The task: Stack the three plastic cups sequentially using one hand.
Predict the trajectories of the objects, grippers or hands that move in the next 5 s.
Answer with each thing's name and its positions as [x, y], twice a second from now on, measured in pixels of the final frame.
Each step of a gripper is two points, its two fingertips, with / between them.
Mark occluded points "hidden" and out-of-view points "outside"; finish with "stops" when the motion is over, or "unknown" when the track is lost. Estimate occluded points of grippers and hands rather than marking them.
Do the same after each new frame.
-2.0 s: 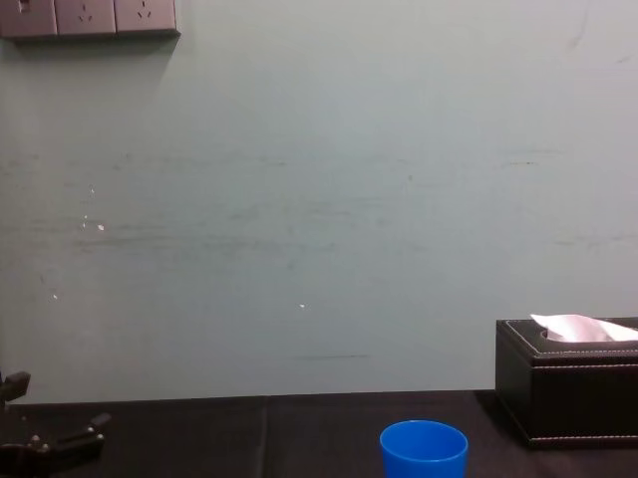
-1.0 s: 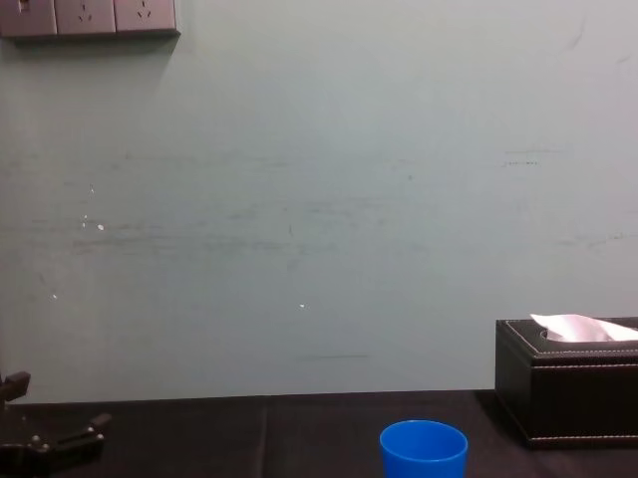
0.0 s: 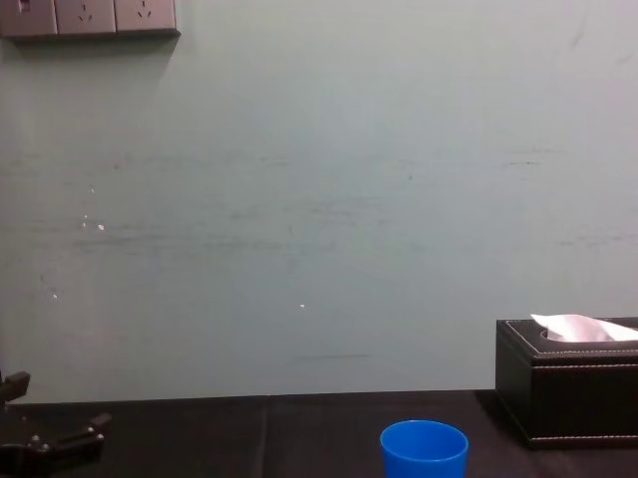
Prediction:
purple plastic cup: hidden hidden hidden [623, 476] [580, 445] [527, 406] [474, 366] [449, 370] [434, 377] [431, 385] [428, 391]
right gripper: outside outside outside outside outside outside [432, 353]/[481, 324] [408, 358]/[457, 329] [394, 363]/[443, 335] [391, 371]/[440, 342] [389, 377]/[438, 348]

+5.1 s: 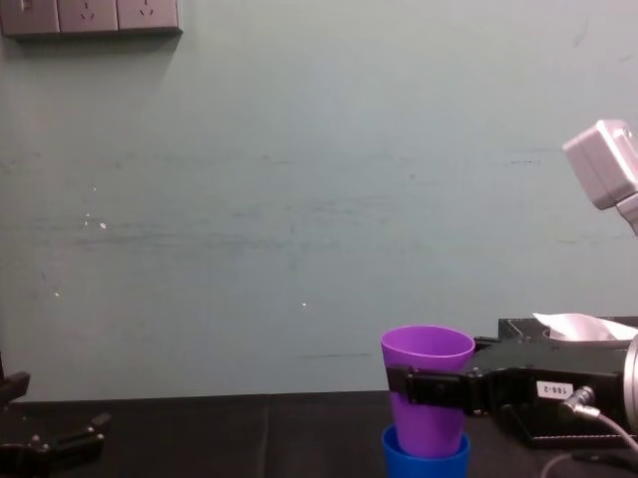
purple plastic cup: [428, 392] [426, 402] [426, 456] stops
right gripper: [389, 378]/[438, 350] [386, 387]/[437, 356] [383, 391]/[440, 360] [382, 392]/[442, 360] [382, 392]/[443, 360] [381, 396]/[442, 361] outside outside outside outside outside

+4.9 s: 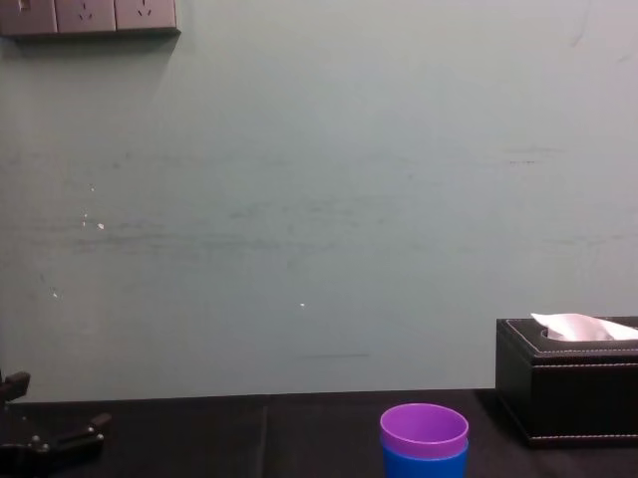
yellow-green plastic cup: hidden hidden hidden hidden hidden [446, 466] [443, 394] [430, 356] [424, 354] [422, 358] [422, 365]
right gripper: outside outside outside outside outside [409, 476]/[459, 430] [406, 388]/[456, 352] [394, 346]/[442, 318] [389, 342]/[435, 318] [387, 346]/[432, 323] [387, 354]/[431, 330]

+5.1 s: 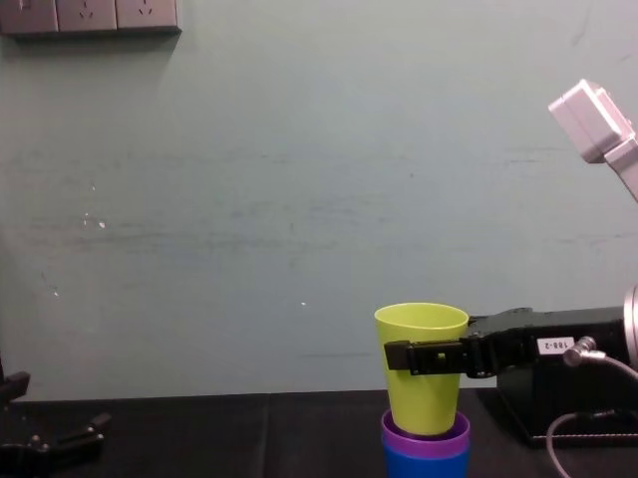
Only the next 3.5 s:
yellow-green plastic cup: [422, 366] [423, 374] [421, 381] [425, 433] [426, 445] stops
right gripper: [388, 356]/[432, 332] [389, 362]/[432, 338] [388, 370]/[431, 345] [384, 373]/[435, 347] [383, 373]/[436, 347] [427, 373]/[482, 346] [508, 391]/[566, 364] [568, 409]/[627, 382]

